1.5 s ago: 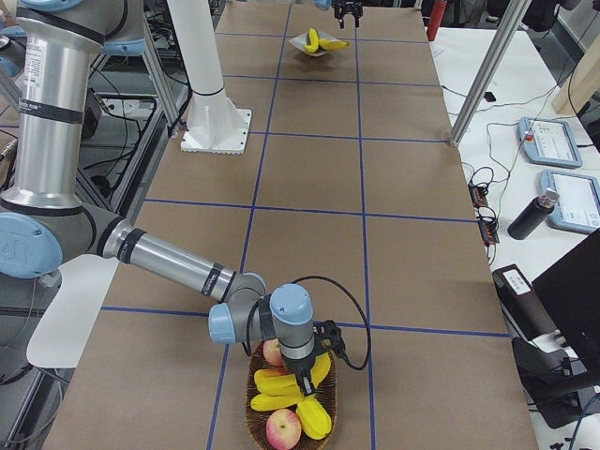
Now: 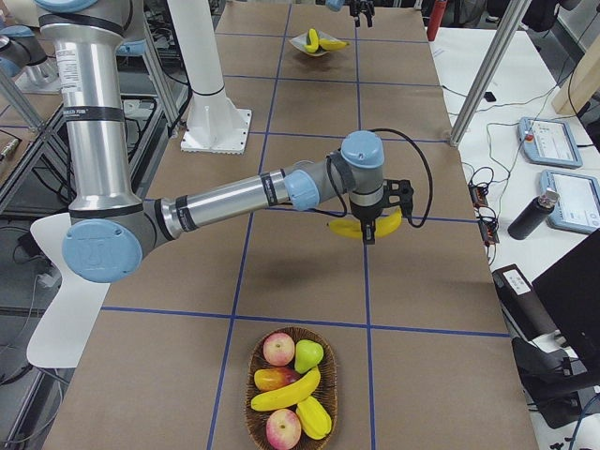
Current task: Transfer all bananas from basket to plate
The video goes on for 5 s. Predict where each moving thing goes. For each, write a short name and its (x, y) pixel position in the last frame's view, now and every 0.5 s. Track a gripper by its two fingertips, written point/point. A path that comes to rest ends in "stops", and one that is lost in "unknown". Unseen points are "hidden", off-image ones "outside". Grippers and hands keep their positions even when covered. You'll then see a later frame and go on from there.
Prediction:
curved yellow banana: (366, 227) (366, 181) (366, 136) (366, 90) (353, 77) (345, 70) (343, 67) (342, 61) (342, 54) (342, 47) (339, 38)
robot's left gripper: (369, 28)/(358, 28) (370, 42)/(364, 39) (355, 57)/(352, 49) (341, 66)/(336, 56) (332, 69)/(327, 58) (327, 71)/(321, 60) (326, 72)/(321, 64) (324, 71)/(321, 66) (325, 72)/(322, 67) (329, 64)/(326, 61) (330, 34)/(326, 31)
robot's right gripper: (369, 230)/(369, 243) (379, 166)/(377, 177) (377, 118)/(373, 129) (366, 91)/(363, 101) (350, 79)/(348, 89) (342, 71)/(340, 82) (341, 67)/(339, 78) (342, 66)/(340, 77) (349, 56)/(346, 81) (360, 81)/(355, 107) (364, 131)/(361, 155)

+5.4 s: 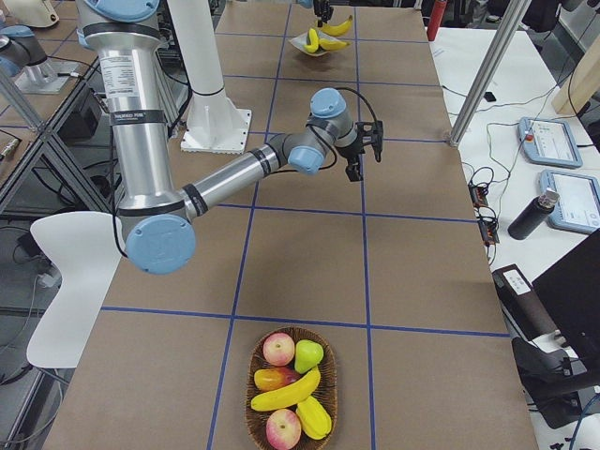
curved yellow banana: (335, 28) (329, 36) (324, 43) stops
robot's left gripper: (316, 31)/(312, 29) (314, 35)/(309, 34) (318, 36)/(311, 36) (326, 36)/(313, 35) (336, 36)/(323, 35) stops
robot's right gripper: (359, 178)/(360, 203) (354, 212)/(360, 237) (355, 226)/(362, 253) (353, 233)/(361, 260) (339, 280)/(350, 311) (315, 336)/(329, 369) (298, 368)/(310, 402) (293, 372)/(304, 406) (292, 371)/(302, 402) (290, 382)/(299, 408) (296, 384)/(302, 401)

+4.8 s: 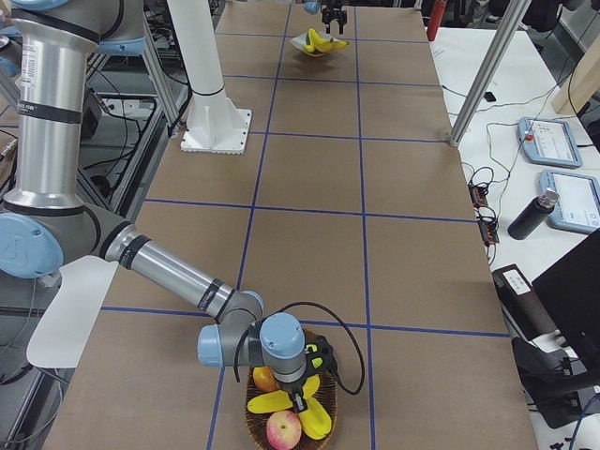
long yellow banana: (284, 397) (301, 374) (318, 351) (344, 288) (366, 217) (375, 151) (371, 108) (357, 93) (348, 84) (345, 80) hidden
robot's left gripper: (340, 36)/(328, 35) (340, 36)/(328, 35) (340, 36)/(328, 35) (345, 36)/(334, 35) (362, 37)/(353, 35) (363, 52)/(355, 48) (347, 72)/(336, 66) (341, 78)/(330, 71) (339, 78)/(327, 71) (333, 81)/(323, 75) (329, 83)/(323, 80)
robot's right gripper: (292, 384)/(299, 406) (302, 377)/(309, 394) (322, 350)/(328, 366) (351, 287)/(353, 303) (376, 212)/(375, 225) (382, 144)/(380, 156) (374, 105)/(370, 116) (358, 90)/(354, 100) (349, 80)/(345, 90) stops

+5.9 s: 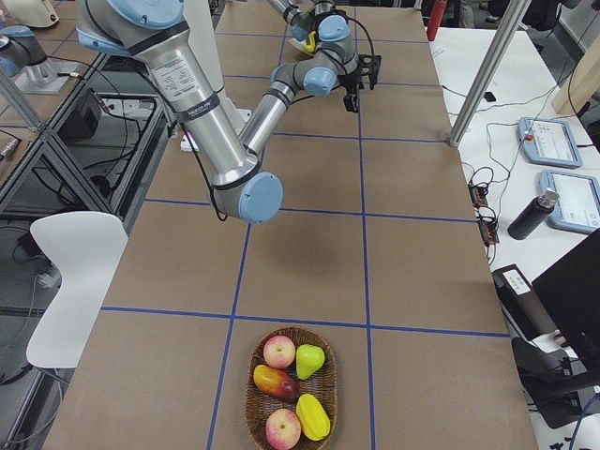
robot's left gripper: (327, 65)/(322, 62) (323, 37)/(318, 35) (313, 29)/(308, 27) (307, 28)/(303, 26) (317, 29)/(314, 28) (320, 29)/(318, 28) (317, 30)/(313, 28) (317, 30)/(312, 27) (322, 28)/(316, 25) (345, 22)/(340, 21) outside/(357, 3)
robot's right gripper: (362, 90)/(357, 112) (370, 118)/(367, 140) (371, 122)/(368, 143) (371, 122)/(369, 144) (371, 122)/(369, 144) (371, 123)/(368, 145) (371, 123)/(368, 145) (370, 124)/(368, 146) (374, 127)/(371, 149) (381, 151)/(379, 174) (379, 173)/(380, 195)

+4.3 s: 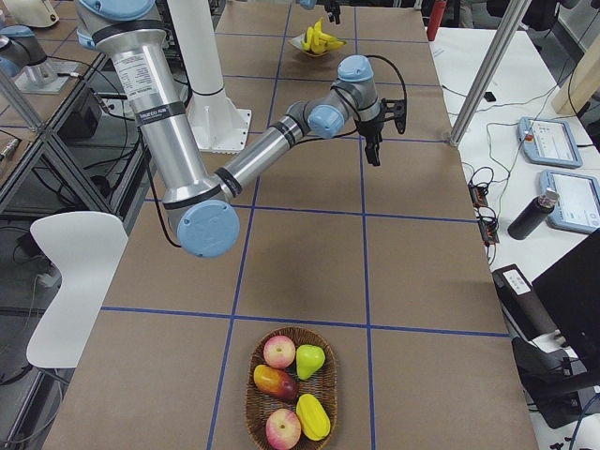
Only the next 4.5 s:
robot's left gripper: (337, 25)/(331, 23) (360, 6)/(354, 10) outside outside outside outside outside stops
robot's right gripper: (379, 143)/(377, 165) (382, 165)/(381, 188) (372, 185)/(373, 209) (364, 195)/(367, 219) (349, 217)/(352, 243) (325, 254)/(328, 282) (304, 277)/(304, 307) (302, 279)/(301, 310) stops

